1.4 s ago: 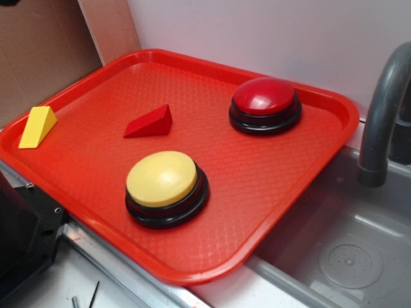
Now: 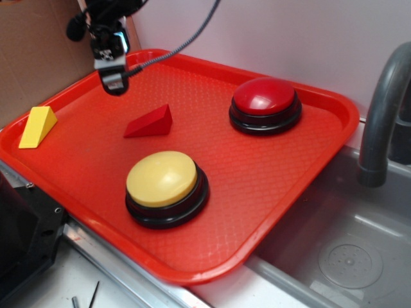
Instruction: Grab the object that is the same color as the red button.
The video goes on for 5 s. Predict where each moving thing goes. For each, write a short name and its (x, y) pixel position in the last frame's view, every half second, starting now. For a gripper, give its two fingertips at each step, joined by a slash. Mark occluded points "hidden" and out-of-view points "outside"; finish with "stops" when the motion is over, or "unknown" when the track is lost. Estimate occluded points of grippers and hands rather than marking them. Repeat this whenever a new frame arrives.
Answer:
red wedge block: (153, 123) (153, 123) (153, 123) (153, 123) (153, 123) (151, 122) (150, 121) (134, 112) (62, 69) (41, 36) (40, 33)
robot's right gripper: (124, 57)/(126, 85) (135, 103)/(131, 128) (133, 87)/(125, 117) (133, 86)/(125, 117) (159, 101)/(149, 131) (159, 117)/(152, 145) (163, 115)/(157, 140) (142, 117)/(141, 134) (71, 65)/(89, 78) (53, 30)/(75, 42) (47, 17)/(70, 28)

